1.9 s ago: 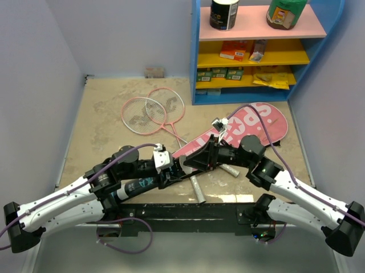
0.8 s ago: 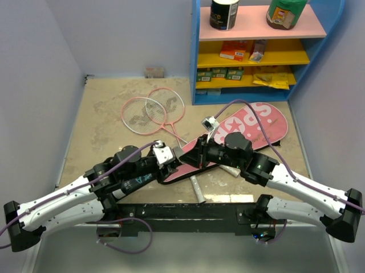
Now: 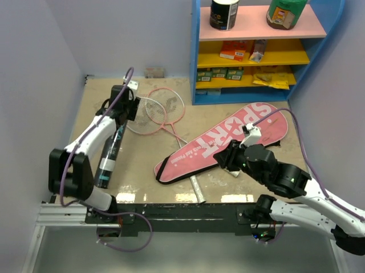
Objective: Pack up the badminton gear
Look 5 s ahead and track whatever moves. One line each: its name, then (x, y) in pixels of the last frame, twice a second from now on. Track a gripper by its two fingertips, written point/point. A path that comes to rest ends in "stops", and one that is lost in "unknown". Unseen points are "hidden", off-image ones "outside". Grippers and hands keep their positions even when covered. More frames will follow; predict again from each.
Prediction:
black shuttlecock tube: (113, 149) (104, 150) stops
pink racket bag: (225, 141) (225, 141) (225, 141) (225, 141) (225, 141) (225, 140) (225, 136) (225, 134) (226, 134) (226, 135) (229, 137)
robot's left gripper: (116, 109)/(130, 113) (92, 123)/(110, 124) (99, 100)/(119, 100) (162, 124)/(178, 137) (172, 153)/(185, 170) (175, 152)/(188, 169) (175, 152)/(187, 169) (178, 152)/(190, 169) (186, 151)/(196, 170) (192, 157)/(193, 160) (195, 158)/(195, 159)
robot's right gripper: (214, 155)/(219, 155) (214, 162)/(218, 162) (209, 166)/(217, 165) (206, 169)/(217, 171) (203, 170)/(211, 176) (204, 165)/(209, 170) (210, 160)/(210, 160) (210, 156)/(210, 156) (213, 150)/(213, 150) (215, 151)/(215, 151) (217, 153)/(217, 153)

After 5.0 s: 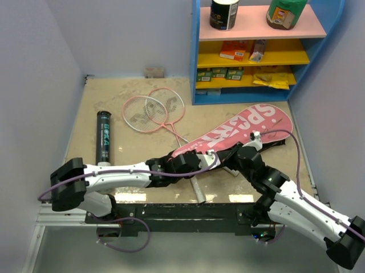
pink racket bag: (229, 137) (193, 137) (137, 131) (128, 119) (122, 110) (126, 114) (138, 120) (140, 121) (142, 121) (141, 120) (140, 117)
pink badminton racket: (181, 138) (181, 138) (181, 138) (180, 137) (179, 137) (178, 137) (180, 142) (179, 143) (181, 141) (188, 144) (203, 153)
robot's left gripper: (194, 157)/(195, 158) (169, 130)/(170, 130) (107, 114)/(108, 115) (104, 96)/(105, 96) (126, 116)/(127, 116) (137, 134)/(137, 134) (137, 141)/(138, 141) (142, 145)/(142, 145) (143, 145)/(144, 145) (140, 143)/(141, 143) (135, 136)/(136, 136)
robot's right gripper: (217, 153)/(217, 153) (219, 138)/(228, 142) (215, 139)/(225, 142) (206, 147)/(216, 149) (201, 152)/(212, 152) (191, 147)/(202, 144) (190, 149)/(200, 145) (187, 154)/(197, 150) (191, 154)/(193, 154) (195, 155)/(195, 155) (207, 161)/(208, 160)

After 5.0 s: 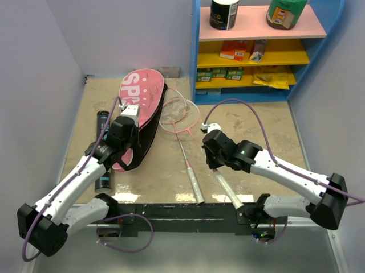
pink racket bag: (140, 117) (140, 117) (141, 118) (142, 121) (143, 128) (144, 130) (140, 131) (140, 131) stops
pink badminton racket: (204, 154) (210, 156) (204, 159) (188, 157) (168, 147) (160, 133) (155, 131) (154, 130) (154, 130) (153, 130) (149, 131)
robot's left gripper: (136, 136)/(136, 136) (137, 133)/(138, 133) (134, 134)/(134, 134) (137, 136)/(137, 136) (144, 156)/(145, 157) (149, 158)/(150, 158) (149, 158)/(150, 158) (150, 157)/(150, 157) (149, 157)/(150, 157) (149, 157)/(150, 157) (152, 160)/(152, 160)
robot's right gripper: (209, 161)/(209, 161) (218, 163)/(218, 163) (215, 167)/(215, 167) (196, 167)/(196, 167) (175, 158)/(176, 158) (162, 144)/(162, 144) (153, 140)/(161, 139) (169, 158)/(177, 156) (172, 176)/(180, 174) (173, 179)/(177, 178) (172, 177)/(175, 176)

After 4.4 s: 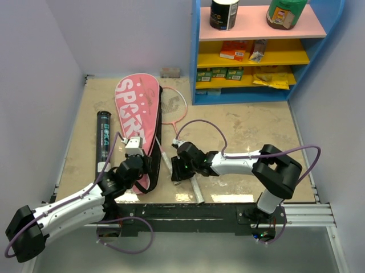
pink racket bag: (140, 131) (138, 133) (137, 134) (137, 134) (137, 133) (142, 134) (144, 135) (145, 135) (148, 135) (152, 135) (153, 134)
pink badminton racket: (153, 130) (150, 131) (146, 132) (142, 132) (141, 133) (147, 135) (149, 135) (149, 135) hidden hidden hidden
robot's left gripper: (149, 157)/(150, 157) (151, 160)/(152, 160) (154, 162)/(155, 162) (154, 161)/(154, 161) (154, 161)/(154, 161) (156, 163)/(157, 163) stops
robot's right gripper: (173, 179)/(177, 178) (173, 177)/(176, 176) (165, 178)/(168, 178) (157, 181)/(160, 181) (151, 184)/(155, 184) (157, 178)/(163, 177) (161, 178)/(162, 178) (156, 182)/(157, 182) (151, 186)/(152, 186) (146, 188)/(148, 188) (148, 190)/(151, 189)

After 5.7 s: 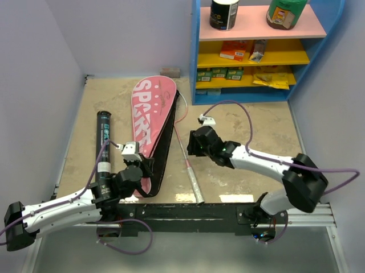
pink badminton racket: (181, 144) (182, 144) (182, 144) (184, 157) (188, 173) (192, 191) (195, 202) (197, 201) (209, 203) (204, 200) (190, 192)
robot's left gripper: (152, 158)/(152, 158) (152, 158)/(152, 158) (151, 158)/(152, 158) (151, 159)/(152, 159) (151, 159)/(151, 159) (151, 159)/(151, 159) (150, 160)/(151, 160) (150, 161)/(151, 161) (149, 151)/(150, 151) (146, 152)/(147, 152) (147, 155)/(148, 155)
robot's right gripper: (187, 148)/(197, 148) (181, 147)/(189, 145) (182, 148)/(185, 147) (183, 151)/(183, 151) (188, 175)/(188, 174) (197, 206)/(197, 206) (191, 208)/(195, 206) (199, 202)/(199, 202) (211, 206)/(211, 206) (215, 202)/(215, 202) (191, 196)/(191, 196)

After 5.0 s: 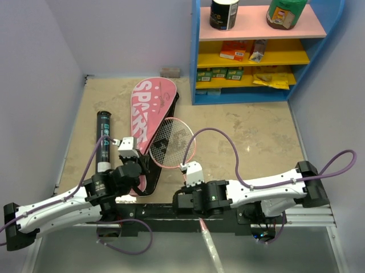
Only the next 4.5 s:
pink racket bag: (152, 134) (152, 135) (151, 136) (145, 138) (145, 139) (145, 139) (145, 139) (145, 139) (148, 139) (152, 138)
pink badminton racket: (190, 193) (177, 173) (165, 148) (162, 134) (163, 134) (162, 134) (162, 135) (154, 137) hidden hidden
robot's left gripper: (147, 155)/(148, 155) (148, 158)/(148, 158) (152, 165)/(153, 165) (154, 166)/(154, 166) stops
robot's right gripper: (193, 197)/(193, 197) (176, 170)/(176, 170) (164, 145)/(165, 145) (160, 134)/(167, 133) (180, 146)/(189, 143) (185, 172)/(192, 170) (178, 177)/(182, 175) (166, 182)/(169, 182) (148, 185)/(150, 184) (152, 182)/(158, 181)

